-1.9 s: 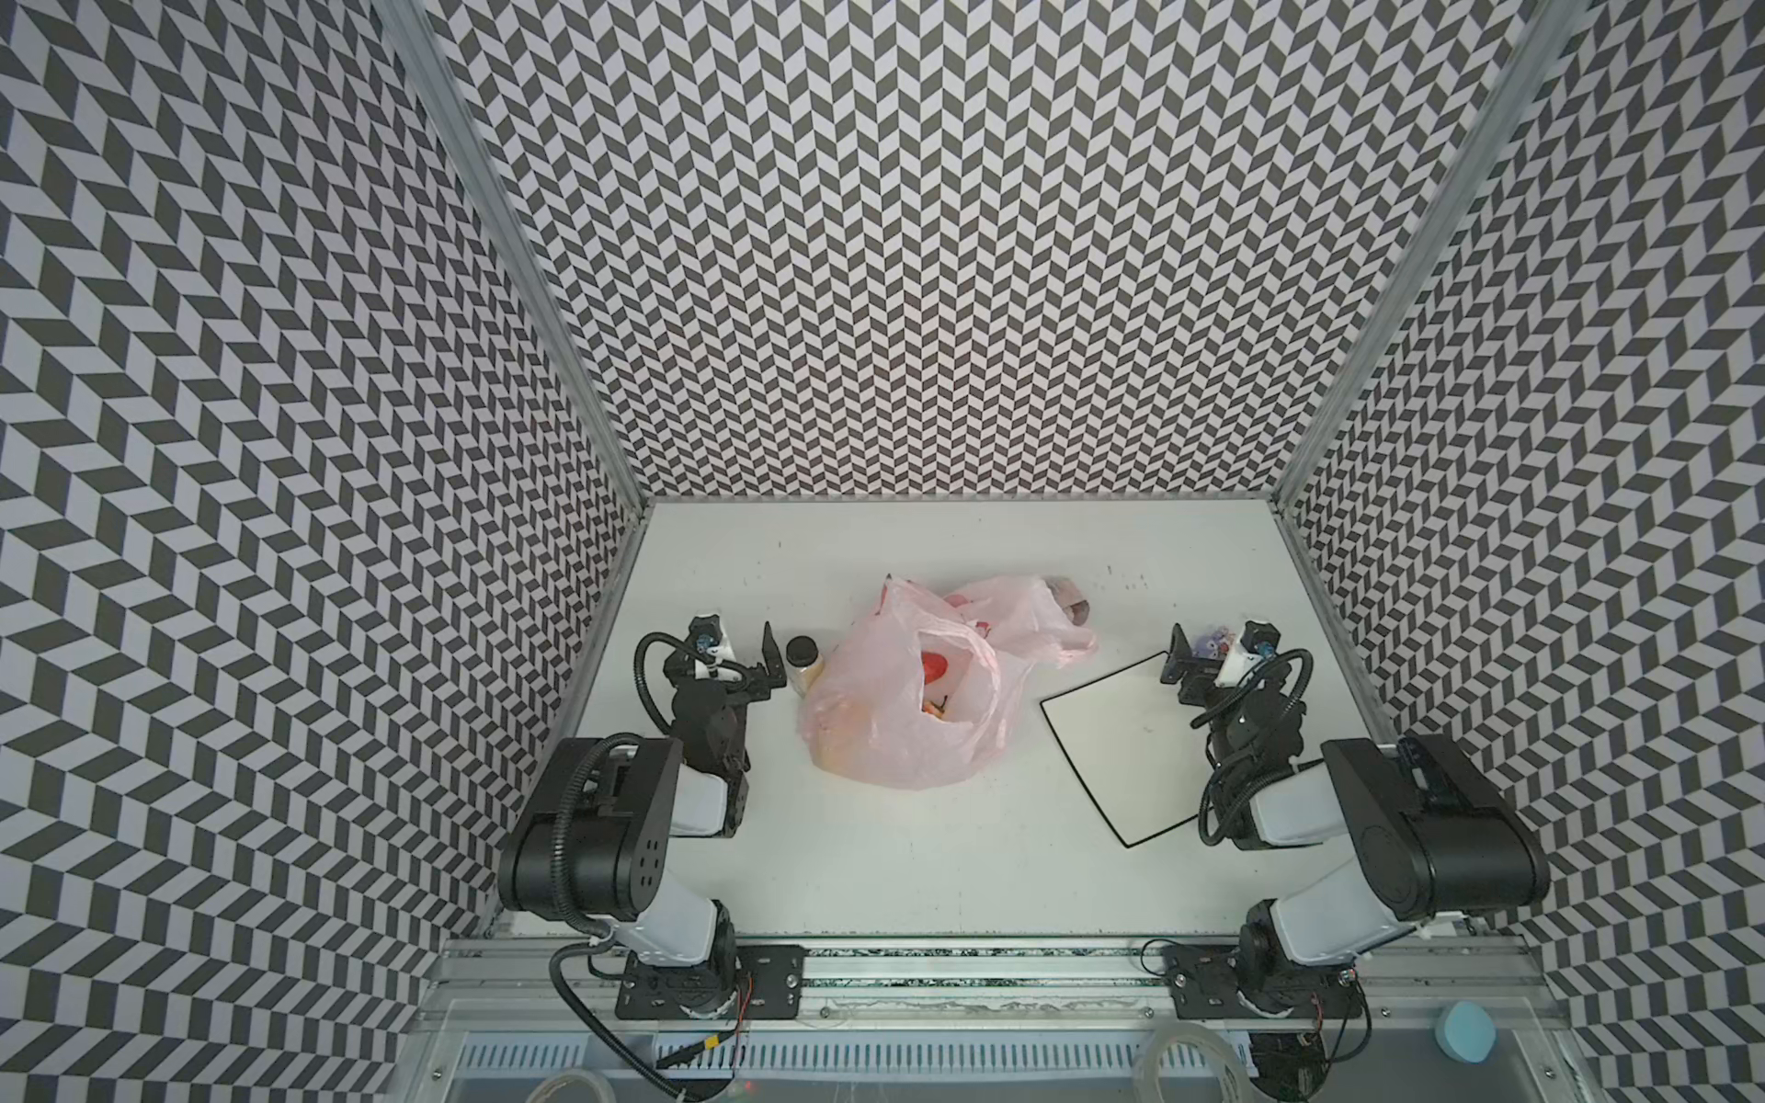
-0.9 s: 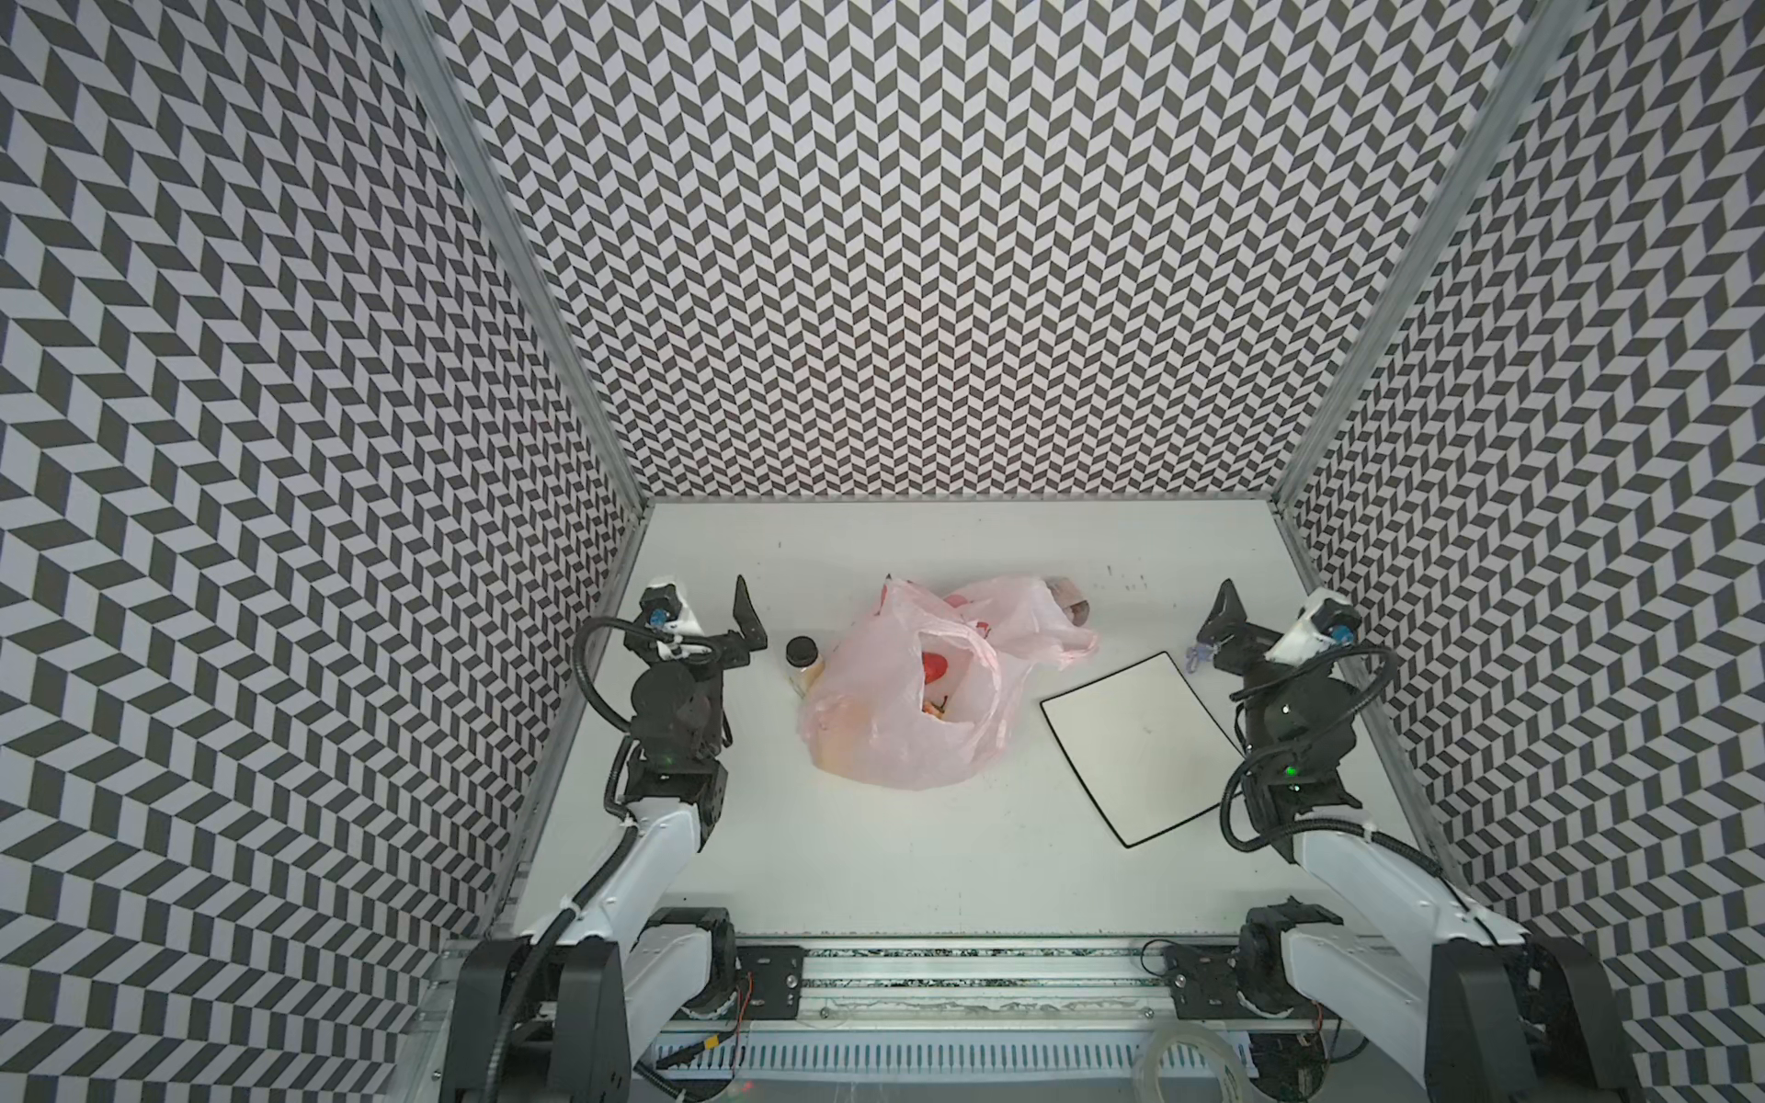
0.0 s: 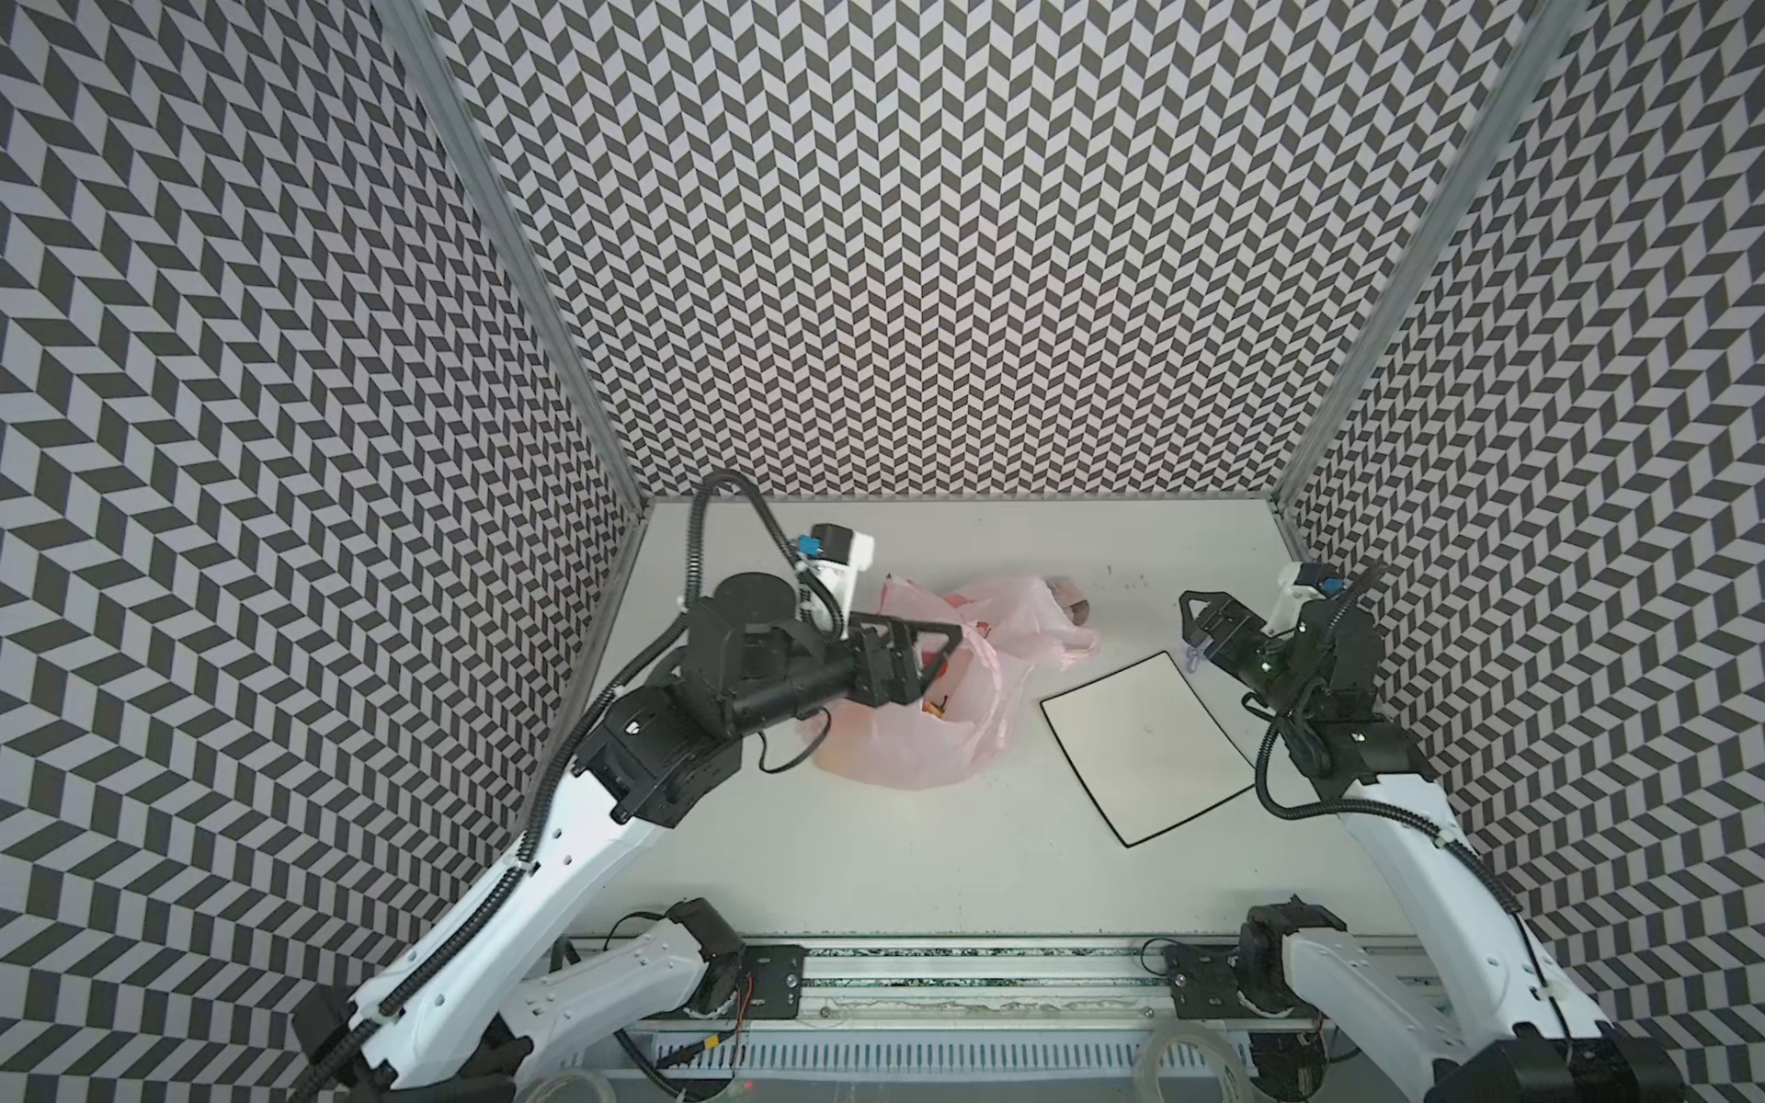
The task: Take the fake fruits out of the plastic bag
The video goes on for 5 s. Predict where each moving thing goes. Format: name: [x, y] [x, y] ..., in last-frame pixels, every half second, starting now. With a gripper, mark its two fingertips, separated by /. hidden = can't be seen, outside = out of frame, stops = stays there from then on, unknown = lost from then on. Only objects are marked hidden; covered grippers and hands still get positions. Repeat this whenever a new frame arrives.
pink plastic bag: [929, 678] [929, 678] [934, 678] [935, 677] [929, 669] [940, 633] [966, 600] [962, 617] [957, 635] stops
left gripper: [962, 631]/[927, 687] [1027, 687]/[996, 730] [989, 678]/[965, 726] [964, 679]/[949, 707] [935, 632]/[927, 642] [905, 506]/[899, 515] [902, 467]/[899, 478] [903, 553]/[899, 562] [904, 638]/[899, 647] [898, 689]/[892, 697] [881, 687]/[876, 696]
right gripper: [1183, 593]/[1194, 642] [1188, 604]/[1194, 649] [1127, 589]/[1174, 567] [1072, 633]/[1102, 606] [1035, 622]/[1043, 607] [1025, 506]/[1031, 497] [1028, 471]/[1034, 460] [1027, 545]/[1042, 527] [1027, 620]/[1049, 594] [1002, 663]/[1026, 631] [943, 659]/[957, 623]

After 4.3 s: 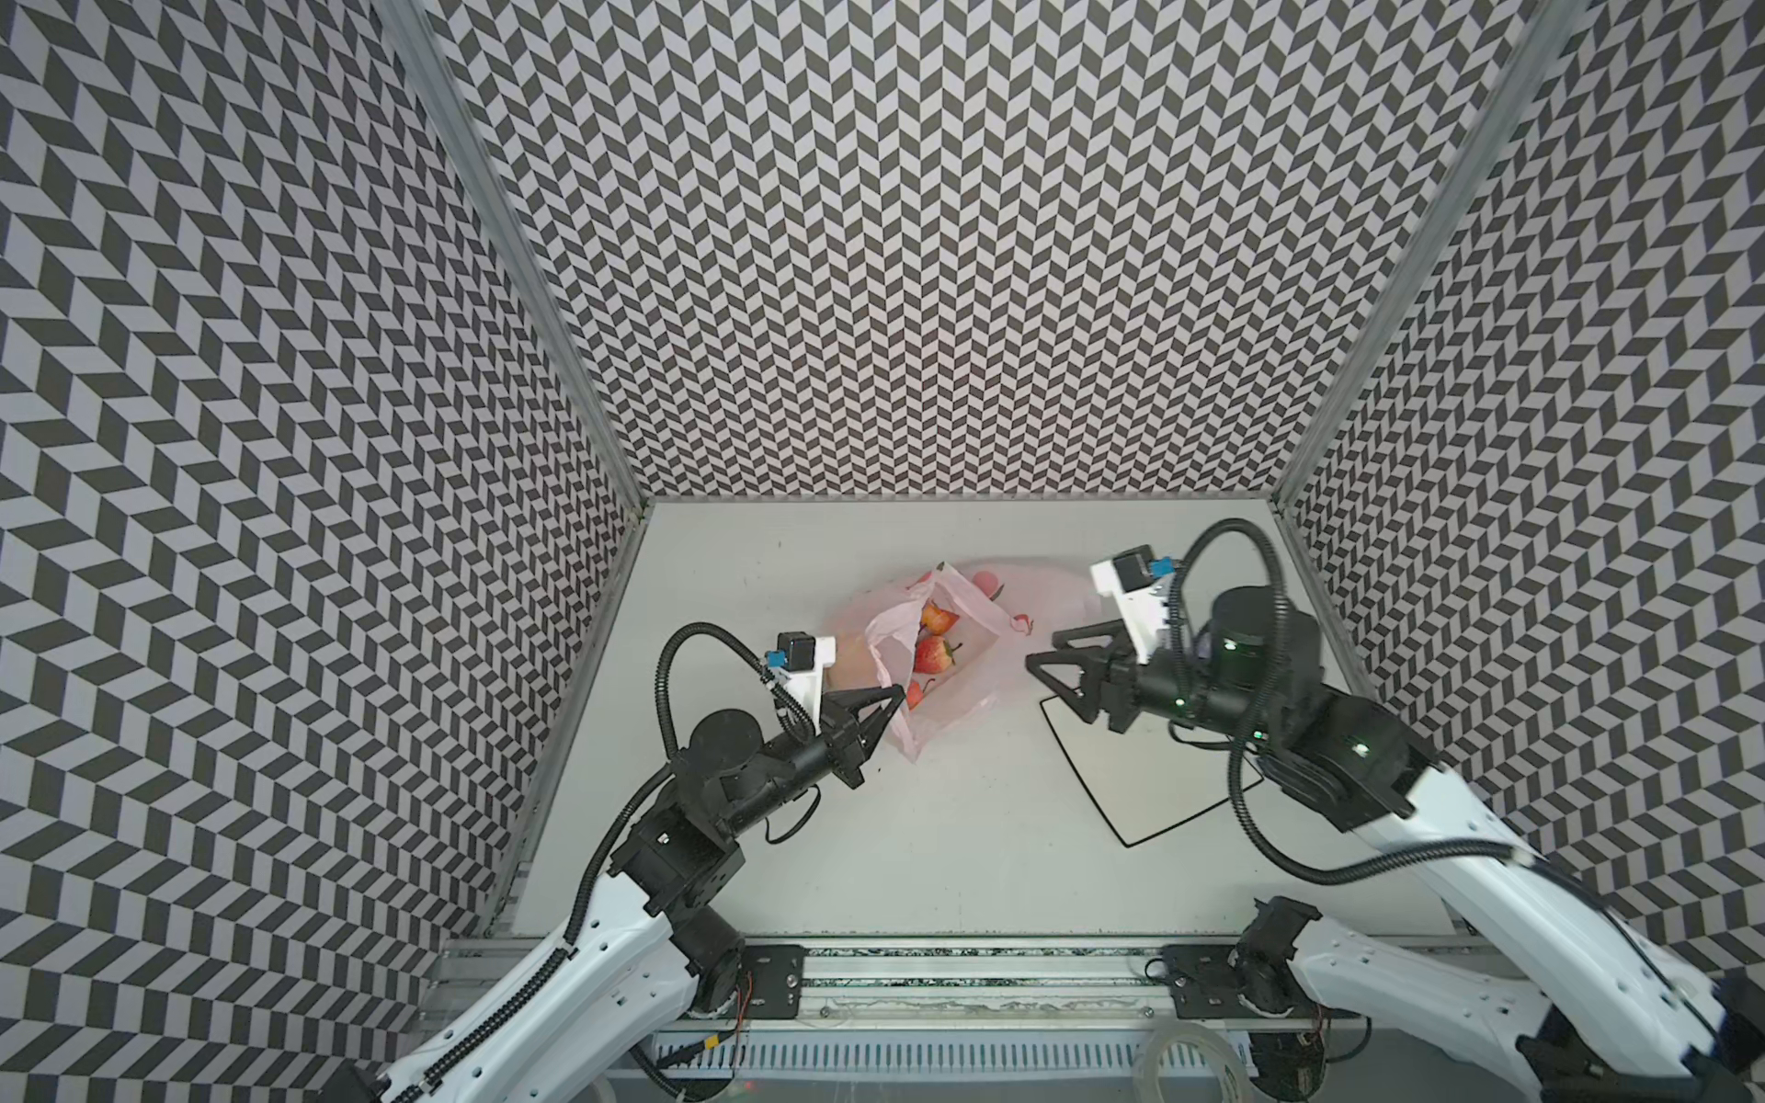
yellow fake pear: [938, 651] hidden hidden hidden hidden [979, 670] [1047, 717] [1133, 756] stops
left gripper: [905, 689]/[899, 698] [888, 688]/[882, 696] [872, 687]/[866, 695] [877, 689]/[872, 698] [872, 681]/[866, 689] [872, 674]/[868, 684] stops
right gripper: [1026, 665]/[1054, 634] [967, 660]/[985, 626] [907, 656]/[916, 618] [899, 637]/[899, 598] [905, 637]/[907, 601] [963, 660]/[962, 629] [1056, 721]/[1053, 691] [1131, 769]/[1136, 733] [1129, 762]/[1144, 726] [1154, 712]/[1160, 671] [1055, 674]/[1029, 625]

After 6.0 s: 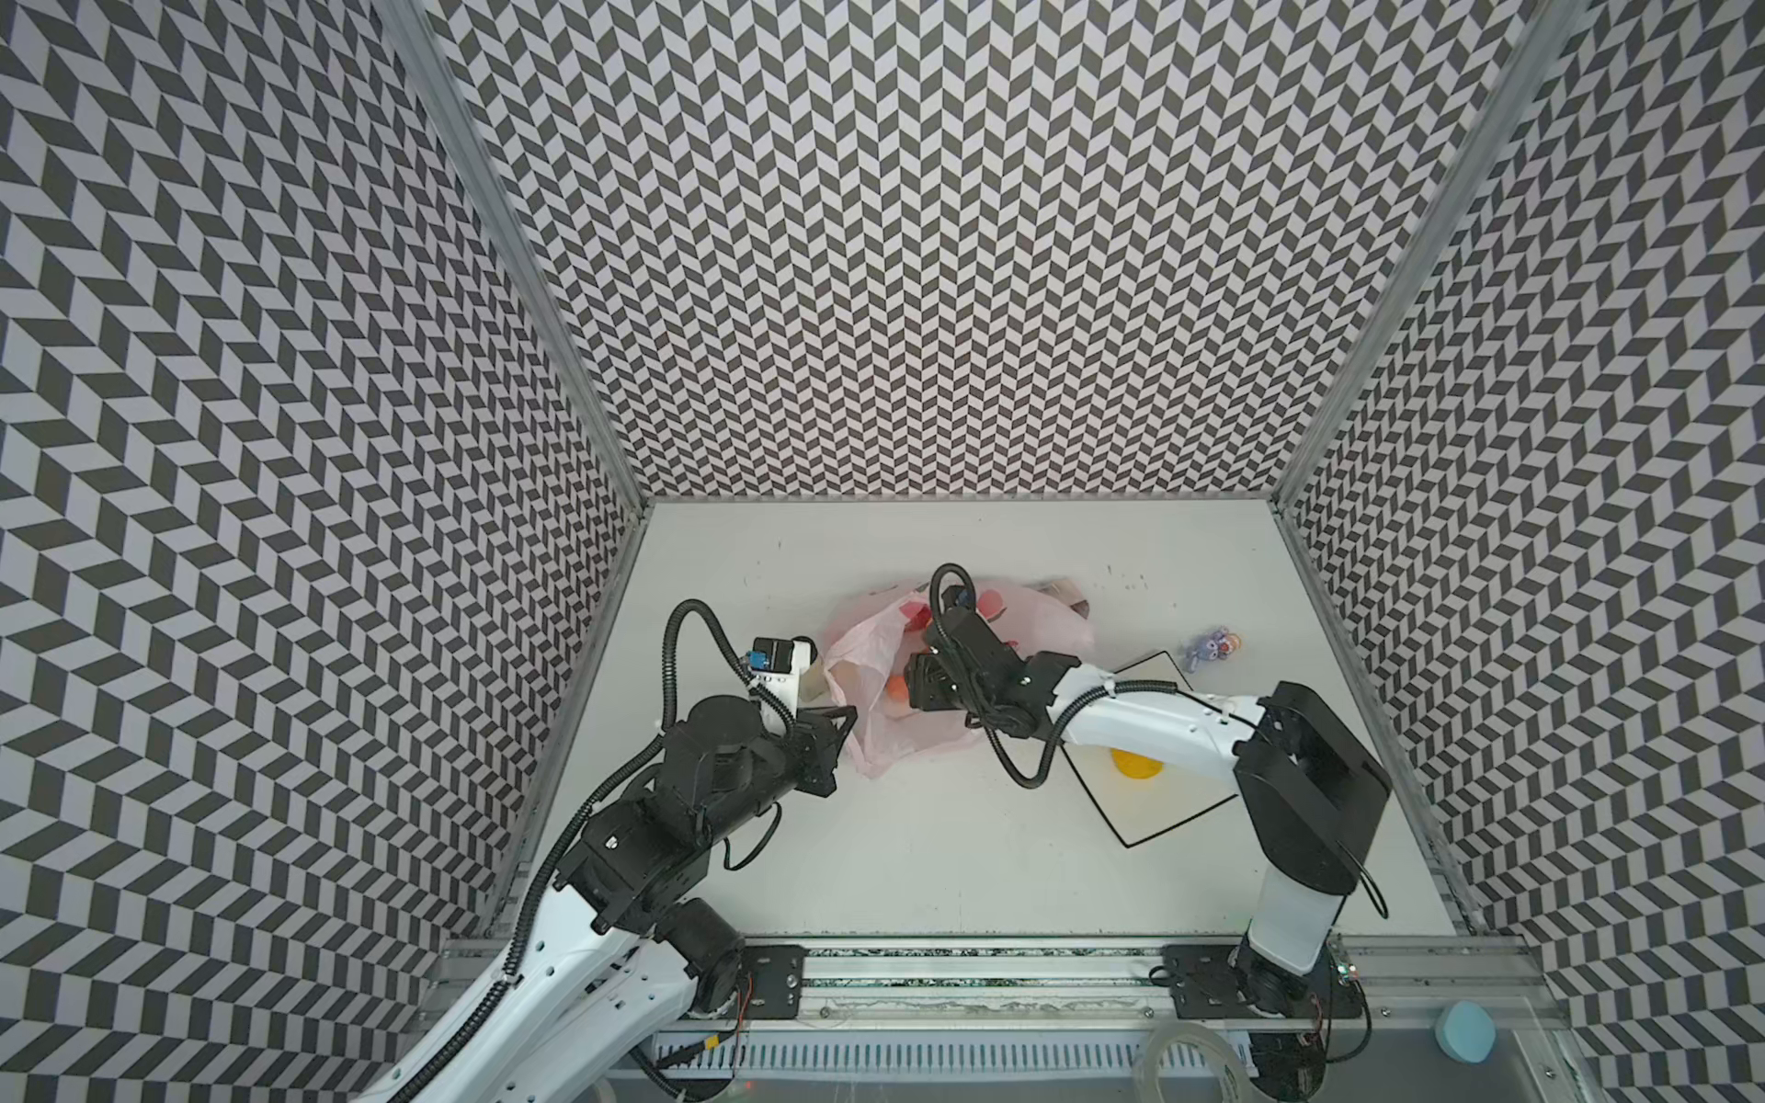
red fake strawberry: hidden hidden hidden hidden hidden [1103, 587] [1133, 630] [1147, 709] [1147, 711] [1147, 711] hidden
right gripper: [905, 684]/[907, 654] [893, 670]/[896, 631] [880, 648]/[882, 612] [877, 637]/[880, 604] [972, 625]/[975, 588] [1068, 614]/[1070, 572] [1134, 642]/[1147, 603] [1144, 703]/[1172, 678] [1137, 679]/[1158, 646] [1031, 670]/[1014, 629] [880, 695]/[885, 670]

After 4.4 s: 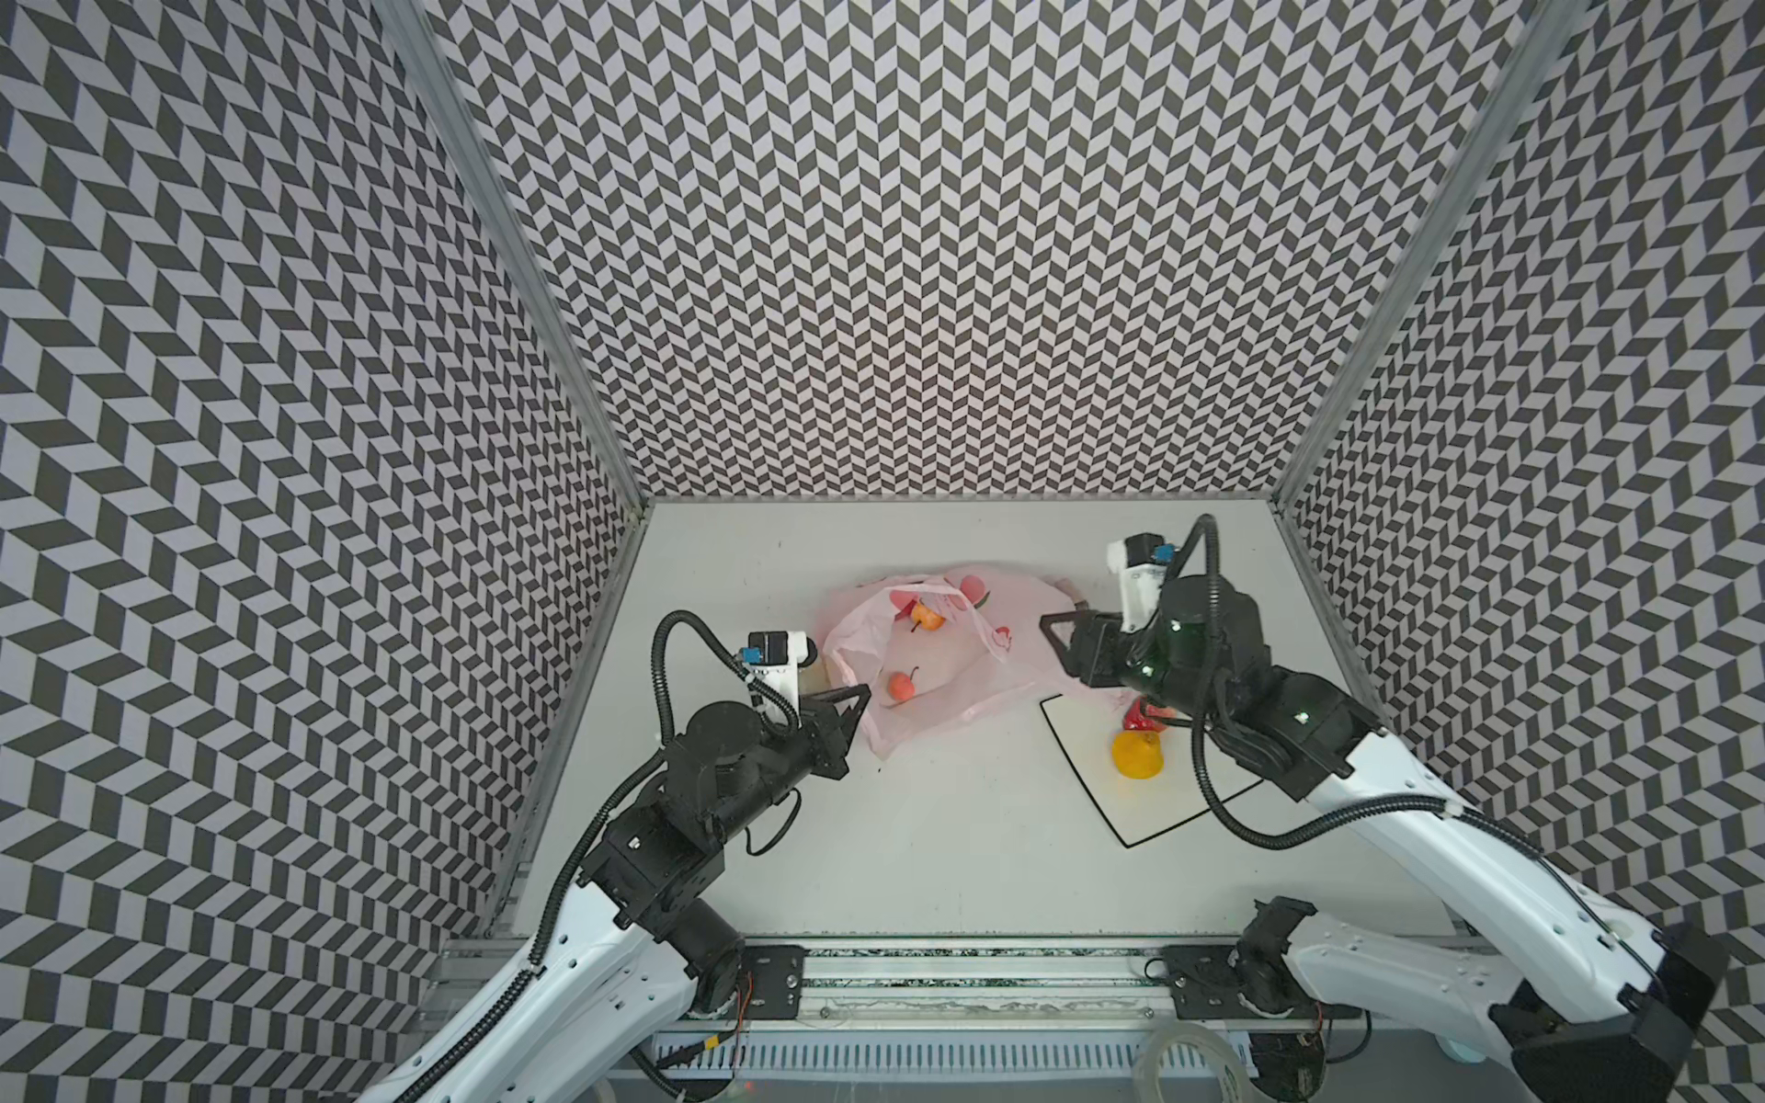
right gripper: [1062, 665]/[1040, 620] [910, 690]/[911, 662] [874, 676]/[877, 654] [880, 674]/[880, 650] [889, 691]/[885, 664] [894, 688]/[887, 658] [910, 663]/[900, 632] [935, 678]/[924, 648] [903, 695]/[895, 667] [899, 698]/[891, 672] [904, 679]/[896, 651]

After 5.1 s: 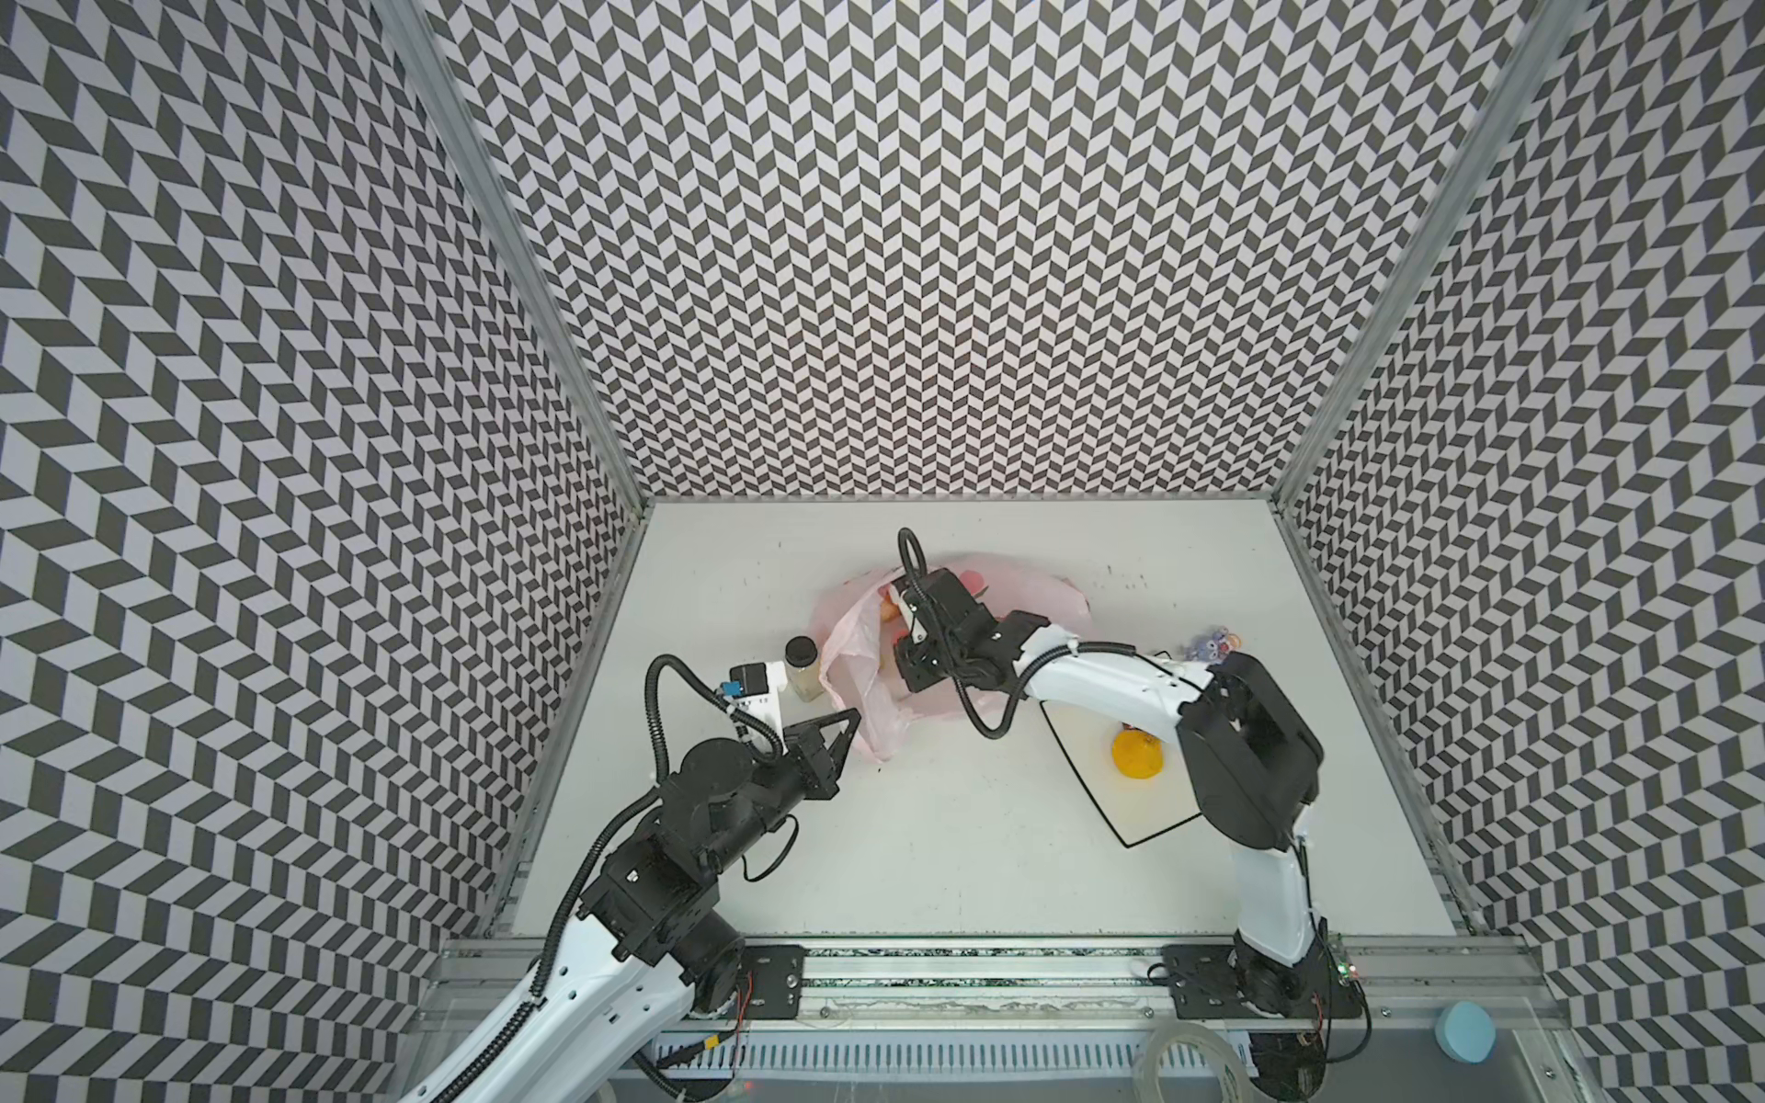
small fake peach: hidden [978, 673] [1095, 797] hidden hidden hidden hidden [1139, 778] hidden hidden [1139, 778]
left gripper: [860, 711]/[855, 720] [857, 708]/[852, 716] [855, 706]/[852, 714] [855, 706]/[852, 714] [855, 706]/[852, 714] [853, 712]/[848, 720] [838, 719]/[834, 728] [819, 728]/[817, 737] [822, 731]/[819, 739] [826, 731]/[821, 739] [835, 738]/[829, 749]
right gripper: [905, 676]/[896, 648] [969, 692]/[986, 666] [1087, 813]/[1106, 786] [1122, 797]/[1147, 772] [1117, 794]/[1153, 769] [1044, 742]/[1083, 722] [951, 704]/[972, 680] [876, 680]/[876, 648] [866, 676]/[866, 645] [874, 683]/[874, 655] [917, 704]/[917, 676]

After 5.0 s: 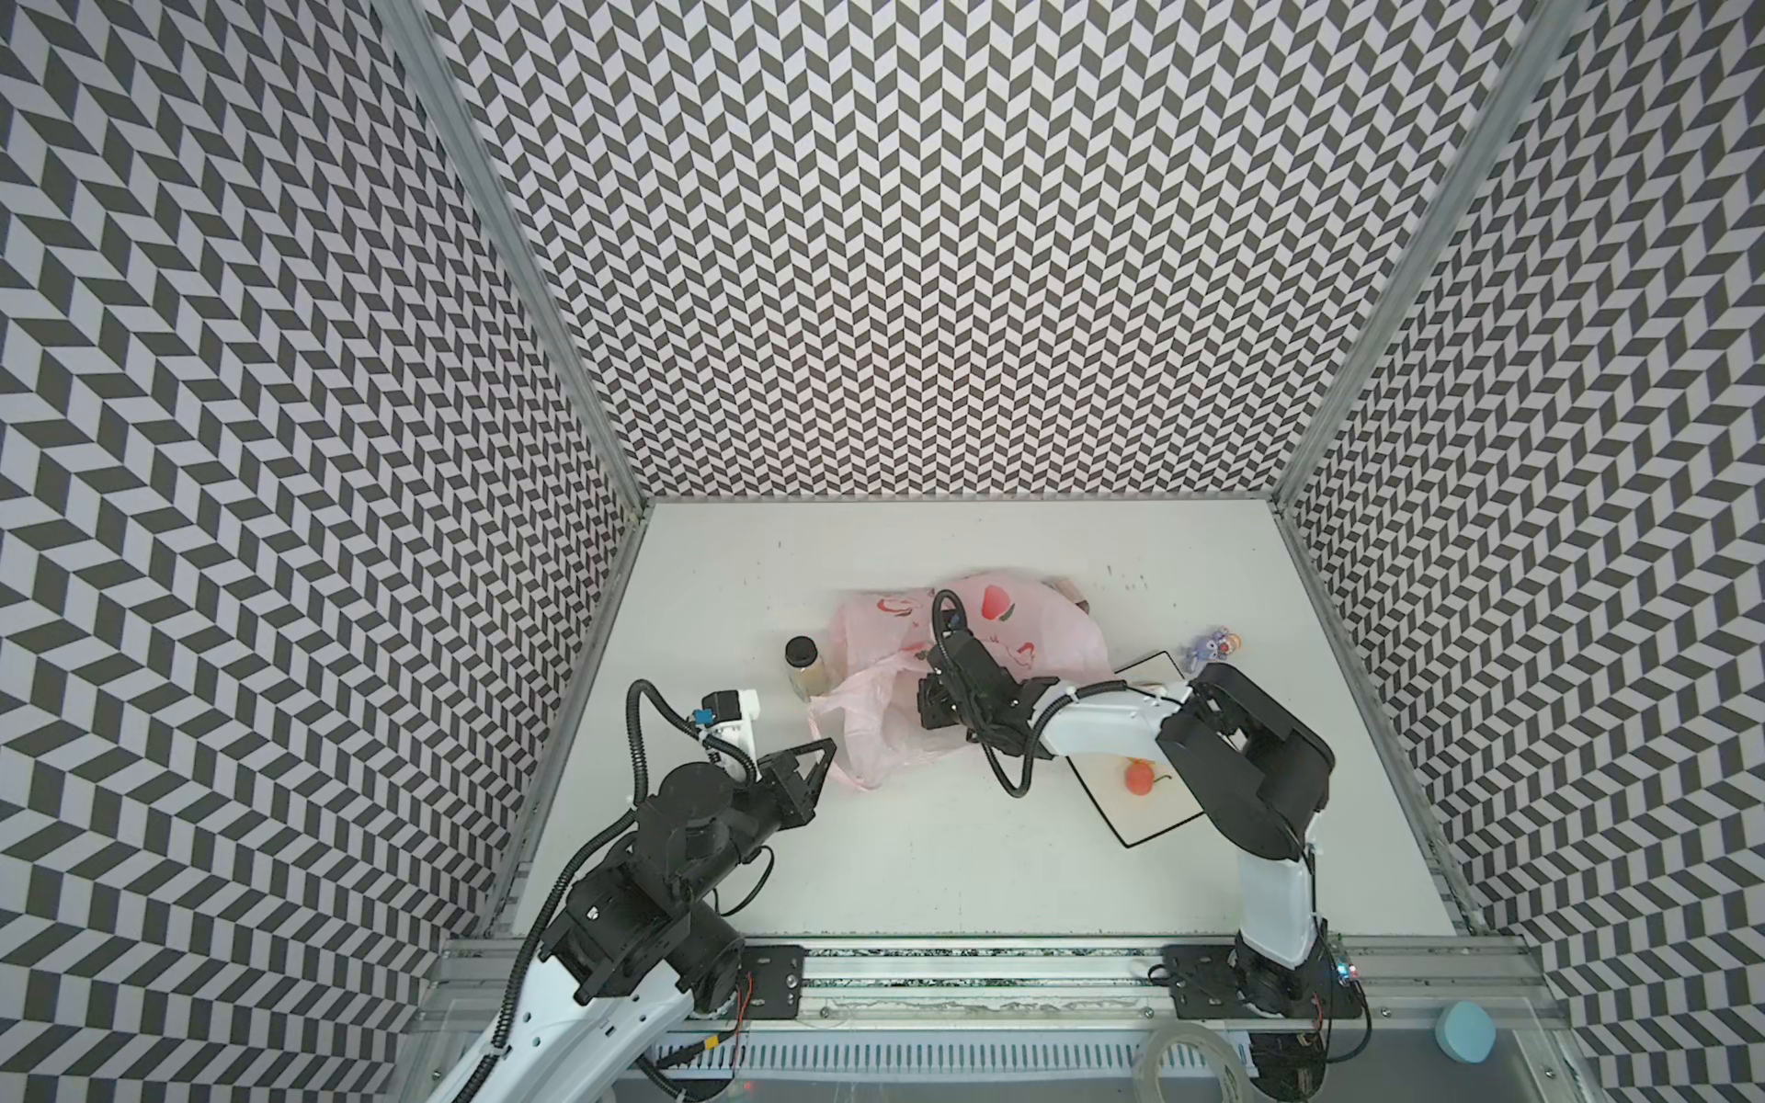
yellow-orange fake mango: hidden hidden hidden hidden hidden [908, 674] [953, 696] [1077, 707] [1175, 722] [1197, 750] [1197, 750]
left gripper: [836, 739]/[830, 750] [844, 745]/[838, 756] [855, 733]/[849, 742] [892, 721]/[887, 729] [886, 716]/[880, 725] [863, 714]/[857, 725] stops
right gripper: [921, 706]/[921, 678] [888, 689]/[891, 654] [885, 709]/[888, 673] [867, 673]/[878, 640] [873, 674]/[889, 643] [896, 694]/[919, 663] [938, 715]/[974, 683] [1057, 717]/[1101, 705] [1157, 720]/[1198, 716] [1180, 750]/[1213, 728] [1175, 739]/[1216, 720]

